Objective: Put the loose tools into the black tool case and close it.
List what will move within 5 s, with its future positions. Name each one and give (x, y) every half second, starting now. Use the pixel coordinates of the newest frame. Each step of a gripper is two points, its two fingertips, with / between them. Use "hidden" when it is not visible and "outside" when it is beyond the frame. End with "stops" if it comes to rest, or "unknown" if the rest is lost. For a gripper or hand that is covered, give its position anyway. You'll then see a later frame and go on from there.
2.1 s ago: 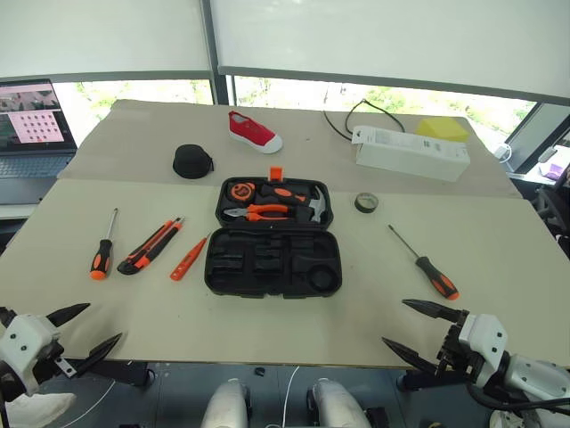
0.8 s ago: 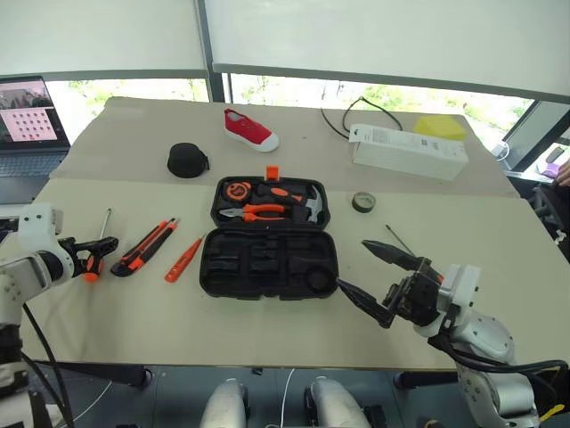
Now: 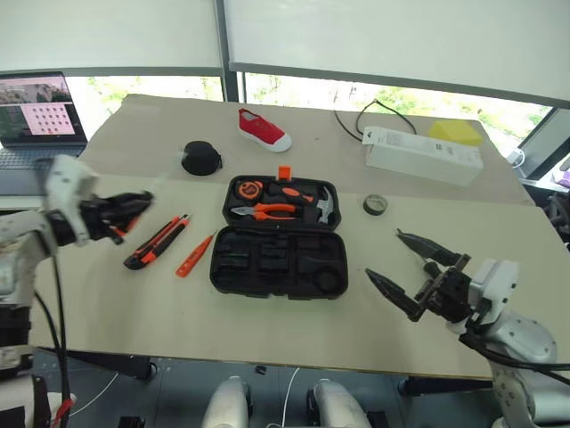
black and orange screwdriver: (135, 209) (265, 235) stops
black and orange screwdriver: (430, 268) (430, 268) (430, 268) (430, 268) (430, 268) (430, 268) (430, 268) (399, 257) (359, 243) (321, 235) (294, 249)
left gripper: (145, 195)/(153, 198) (257, 231)/(260, 238) (257, 232)/(260, 241) (264, 228)/(267, 237) (270, 232)/(272, 238) (268, 231)/(272, 237) (197, 260)/(201, 303) (198, 257)/(207, 299) (194, 255)/(208, 296) (186, 255)/(204, 294) (163, 258)/(186, 292)
right gripper: (396, 234)/(365, 268) (412, 251)/(381, 280) (408, 256)/(377, 286) (405, 255)/(374, 284) (408, 256)/(377, 285) (445, 272)/(408, 295) (518, 327)/(474, 340) (456, 279)/(426, 294) (393, 252)/(378, 267) (332, 233)/(330, 248) (291, 244)/(291, 254)

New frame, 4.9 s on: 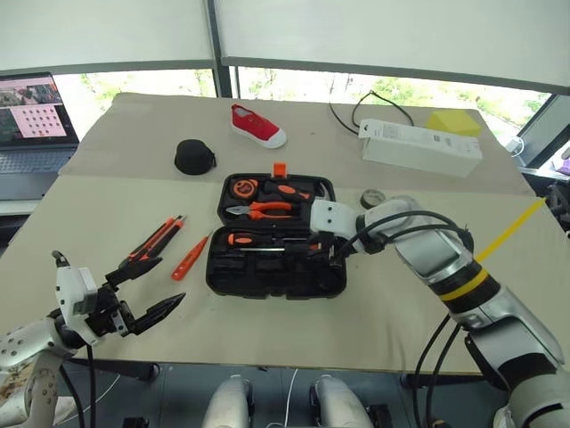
left gripper: (163, 259)/(186, 292) (162, 257)/(185, 292) (168, 253)/(190, 288) (173, 250)/(195, 285) (174, 249)/(197, 279) (172, 250)/(198, 272) (170, 252)/(200, 264) (180, 251)/(203, 258) (184, 245)/(191, 251) (246, 251)/(247, 259) (199, 220)/(226, 250)
right gripper: (290, 244)/(290, 254) (292, 242)/(292, 252) (288, 243)/(290, 252) (285, 243)/(287, 250) (293, 239)/(294, 251) (320, 230)/(316, 255) (346, 220)/(338, 259) (360, 217)/(348, 263) (367, 222)/(354, 269) (374, 218)/(360, 265) (373, 225)/(358, 271)

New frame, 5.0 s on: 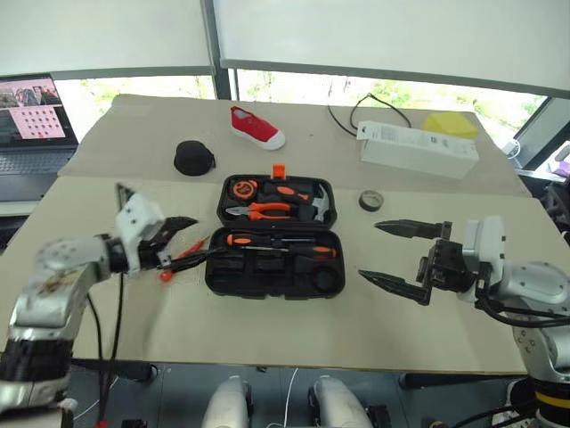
orange voltage tester pen: (185, 259) (185, 259) (185, 259) (185, 256) (223, 256) (248, 257) stops
left gripper: (199, 220)/(226, 250) (102, 275)/(134, 292) (172, 251)/(199, 269) (185, 251)/(193, 258) (220, 249)/(219, 261) (244, 251)/(242, 263) (247, 250)/(246, 262) (245, 250)/(244, 262) (246, 248)/(244, 263) (246, 243)/(246, 251) (256, 243)/(257, 250)
right gripper: (373, 225)/(358, 271) (369, 224)/(354, 271) (362, 220)/(349, 267) (361, 221)/(346, 268) (365, 224)/(351, 271) (367, 225)/(352, 273) (367, 228)/(350, 275) (366, 233)/(351, 279) (364, 235)/(351, 283) (362, 235)/(350, 282) (358, 235)/(345, 279)

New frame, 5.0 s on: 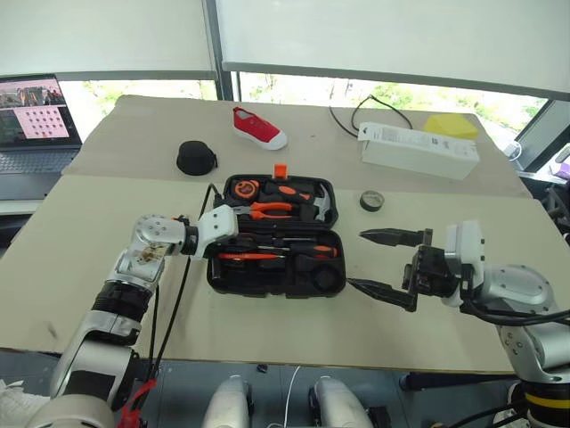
orange and black utility knife: hidden (151, 246) (151, 246) (151, 246) (151, 246) (151, 246) (156, 240) (233, 263) (261, 277) (263, 279) (264, 281)
left gripper: (256, 243)/(257, 250) (254, 247)/(254, 253) (256, 252)/(254, 259) (186, 230)/(200, 259) (72, 279)/(106, 294) (123, 226)/(152, 244) (156, 232)/(171, 241) (232, 252)/(232, 277) (257, 272)/(257, 289) (261, 265)/(264, 283) (259, 242)/(263, 266)
right gripper: (358, 235)/(345, 279) (358, 233)/(343, 277) (357, 234)/(342, 277) (360, 225)/(348, 271) (372, 240)/(359, 284) (357, 212)/(340, 259) (354, 210)/(336, 255) (380, 222)/(362, 267) (380, 226)/(360, 272) stops

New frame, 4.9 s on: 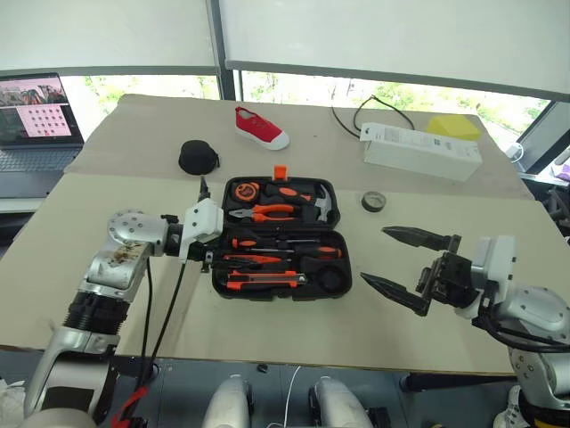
roll of black tape: (370, 202) (370, 202) (370, 202) (370, 202) (370, 202) (370, 202) (361, 195) (346, 185) (300, 253) (316, 269) (327, 276)
left gripper: (258, 239)/(262, 264) (263, 254)/(265, 273) (267, 268)/(269, 281) (255, 267)/(259, 279) (186, 210)/(204, 239) (200, 213)/(217, 243) (210, 223)/(224, 257) (211, 234)/(221, 275) (213, 269)/(216, 317) stops
right gripper: (381, 229)/(360, 274) (380, 227)/(359, 271) (380, 226)/(358, 269) (395, 232)/(371, 270) (473, 267)/(436, 284) (409, 195)/(383, 216) (374, 181)/(355, 200) (352, 178)/(341, 192) (303, 251)/(297, 266) (320, 268)/(314, 282) (333, 274)/(327, 289)

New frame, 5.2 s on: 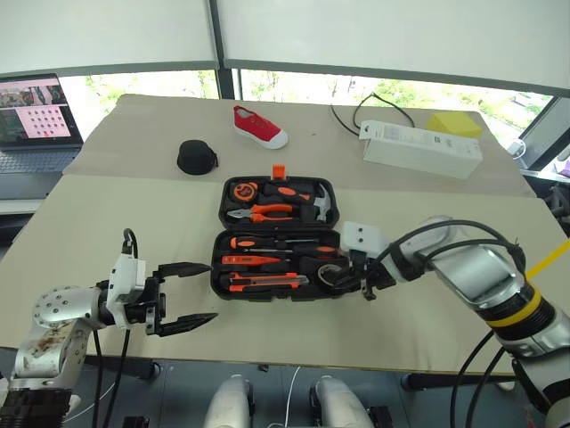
black and orange screwdriver: (266, 243) (266, 243) (265, 242) (261, 259) (264, 263) (264, 264) (265, 266) (265, 265) hidden hidden hidden
black and orange screwdriver: (297, 251) (297, 251) (297, 251) (297, 273) (301, 277) (302, 279) (303, 280) (302, 277) hidden hidden hidden
orange voltage tester pen: (250, 261) (250, 261) (248, 260) (242, 276) (246, 283) (247, 285) (248, 286) (248, 284) (248, 288) (248, 298) hidden
orange and black utility knife: (261, 283) (261, 283) (259, 282) (251, 301) (255, 308) (257, 310) (259, 312) (260, 309) (259, 313) (258, 324) hidden
roll of black tape: (330, 276) (330, 277) (328, 277) (322, 308) (329, 312) (331, 312) (333, 312) (333, 307) (334, 309) (335, 317) hidden
black tool case: (277, 243) (277, 243) (276, 241) (273, 259) (277, 264) (278, 265) (279, 266) (279, 261) (279, 272) (281, 293) (281, 301)
left gripper: (214, 268)/(218, 314) (184, 233)/(198, 250) (216, 226)/(219, 231) (218, 238)/(221, 243) (225, 239)/(226, 244) (231, 232)/(230, 238) (237, 226)/(233, 232) (232, 225)/(230, 231) (215, 241)/(217, 251) (193, 269)/(199, 284) (183, 248)/(189, 253)
right gripper: (337, 273)/(331, 289) (346, 234)/(346, 247) (333, 230)/(333, 235) (335, 255)/(335, 260) (337, 250)/(337, 256) (336, 240)/(336, 247) (335, 230)/(335, 237) (332, 229)/(332, 235) (344, 241)/(343, 250) (365, 265)/(362, 280) (366, 316)/(364, 320)

